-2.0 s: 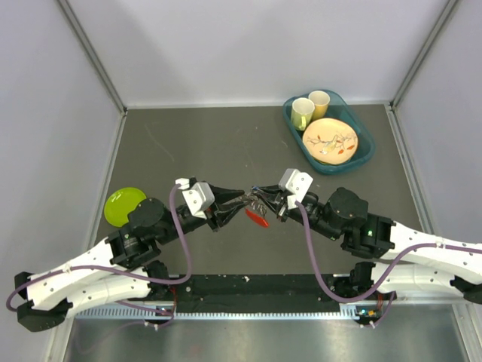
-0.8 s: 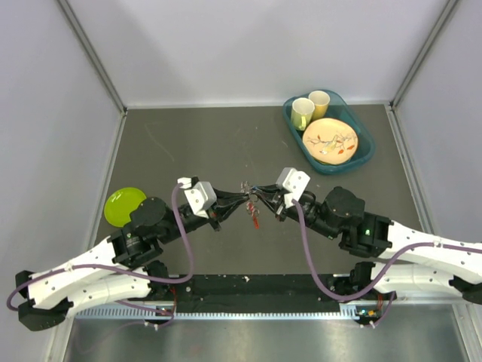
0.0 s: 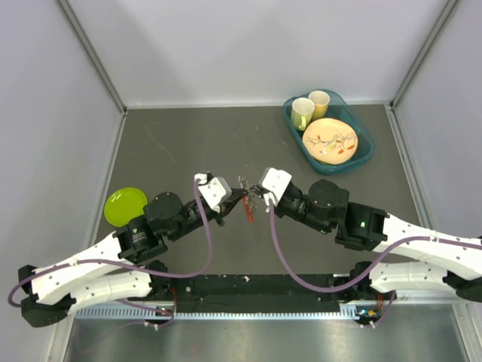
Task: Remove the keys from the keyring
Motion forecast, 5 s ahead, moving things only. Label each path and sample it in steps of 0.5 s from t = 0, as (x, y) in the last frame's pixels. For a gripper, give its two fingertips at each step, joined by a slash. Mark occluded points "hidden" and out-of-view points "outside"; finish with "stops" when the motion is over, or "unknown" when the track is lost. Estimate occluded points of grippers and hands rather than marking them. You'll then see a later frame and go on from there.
metal keyring holder with red handle: (247, 200) (243, 197) (248, 200) (248, 199) (248, 204) (248, 205) (248, 206) (248, 207) (248, 208) (249, 210) (252, 214)
robot's left gripper: (247, 191)/(247, 191) (245, 190)/(245, 190) (248, 196)/(248, 196) (249, 196)/(249, 196) (247, 198)/(247, 198) (248, 198)/(248, 198) (249, 200)/(249, 200) (249, 200)/(249, 200) (250, 202)/(250, 202) (250, 203)/(250, 203) (252, 206)/(252, 206)
robot's right gripper: (252, 188)/(252, 188) (248, 187)/(248, 187) (252, 194)/(252, 194) (251, 192)/(251, 192) (249, 191)/(250, 191) (250, 194)/(250, 194) (252, 196)/(252, 196) (251, 198)/(251, 198) (252, 200)/(252, 200) (252, 202)/(252, 202) (255, 205)/(255, 205)

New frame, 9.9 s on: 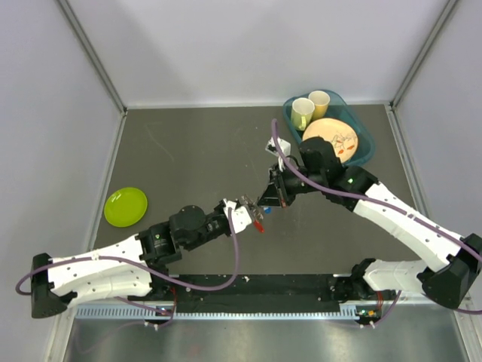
metal keyring holder with red handle: (254, 213) (252, 210) (254, 212) (246, 212) (247, 212) (254, 216) (258, 221) (258, 222) (260, 224) (263, 222) (268, 233)
key with blue head: (267, 210) (269, 210) (270, 209) (267, 207) hidden hidden hidden hidden hidden hidden (281, 222)
robot's left gripper: (253, 206)/(253, 206) (253, 207)/(253, 207) (253, 206)/(253, 206) (250, 205)/(250, 205) (251, 206)/(251, 206) (254, 208)/(254, 208) (256, 214)/(256, 214) (257, 214)/(257, 214) (256, 210)/(257, 213) (241, 201)/(247, 211) (260, 210)/(263, 217)
robot's right gripper: (258, 202)/(258, 202) (260, 203)/(260, 203) (261, 201)/(261, 201) (257, 200)/(257, 200) (255, 201)/(255, 201) (266, 200)/(269, 190) (268, 210)/(267, 200) (261, 213)/(261, 209) (261, 210)/(261, 210) (269, 212)/(269, 212) (271, 223)/(271, 223)

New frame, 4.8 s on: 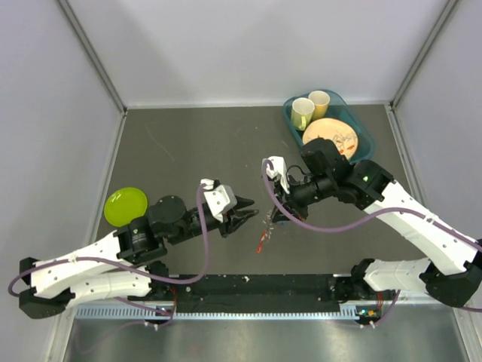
metal keyring holder with red handle: (266, 230) (272, 237) (269, 241) (272, 242) (265, 231) (257, 219) (249, 207) (254, 203) (261, 200) (265, 199) (264, 204)
key with blue head: (281, 222) hidden hidden hidden hidden hidden hidden hidden hidden hidden (269, 190)
robot's left gripper: (254, 202)/(258, 210) (263, 216)/(266, 223) (268, 220)/(269, 225) (271, 225)/(271, 225) (269, 216)/(269, 216) (255, 201)/(255, 201) (244, 193)/(244, 193) (243, 195)/(243, 195) (254, 176)/(254, 176) (261, 182)/(261, 182) (261, 185)/(261, 185)
robot's right gripper: (271, 220)/(271, 220) (271, 225)/(271, 225) (271, 225)/(271, 225) (272, 226)/(272, 226) (272, 217)/(274, 210) (278, 214)/(281, 206) (269, 202)/(274, 189) (261, 196)/(265, 180) (282, 177)/(290, 164) (275, 185)/(282, 172) (270, 195)/(275, 180)

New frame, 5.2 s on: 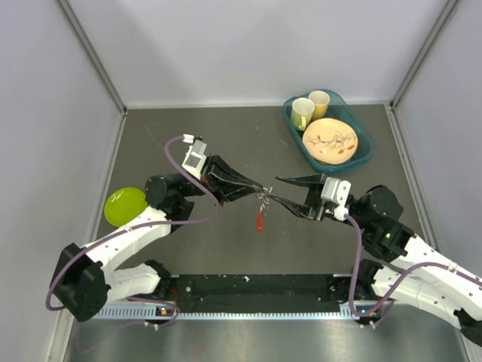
metal keyring holder with red handle: (263, 207) (263, 200) (260, 190) (263, 195) (268, 205) (270, 243) (274, 268) (274, 268) (274, 268) (272, 268) (268, 269)
key with blue head: (270, 191) (272, 188) hidden hidden hidden (271, 278) (290, 282) (289, 281) (289, 281) (287, 283) (284, 287)
robot's left gripper: (262, 187)/(262, 187) (262, 186)/(262, 186) (262, 175)/(262, 175) (259, 173)/(259, 173) (260, 174)/(260, 174) (262, 181)/(262, 181) (256, 180)/(256, 180) (246, 210)/(250, 215) (242, 225)/(248, 231) stops
robot's right gripper: (271, 194)/(276, 179) (269, 191)/(270, 187) (267, 186)/(267, 186) (262, 178)/(262, 178) (262, 180)/(262, 180) (262, 185)/(266, 176) (269, 188)/(274, 183) (280, 254)/(287, 249) (280, 278)/(287, 270) (280, 279)/(286, 271) (278, 279)/(280, 275)

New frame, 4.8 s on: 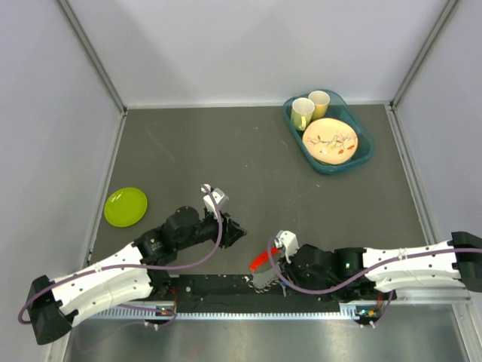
metal keyring holder with red handle: (269, 268) (268, 269) (266, 269) (266, 270) (264, 271) (262, 267) (260, 262) (257, 259) stops
key with blue head: (284, 287) (283, 288) (282, 289) (281, 290) hidden hidden hidden (273, 269) stops
robot's left gripper: (239, 225)/(246, 231) (239, 225)/(246, 231) (238, 224)/(245, 230) (238, 224)/(244, 229) (238, 224)/(245, 230) (237, 224)/(244, 230) (244, 225)/(248, 235) (257, 238)/(257, 251) (260, 246)/(260, 258) (263, 251)/(262, 260) (264, 254)/(264, 254)
robot's right gripper: (279, 278)/(282, 274) (274, 281)/(278, 274) (273, 283)/(276, 277) (270, 281)/(271, 278) (272, 287)/(274, 283) (272, 281)/(272, 281) (272, 268)/(272, 268) (269, 254)/(269, 254) stops

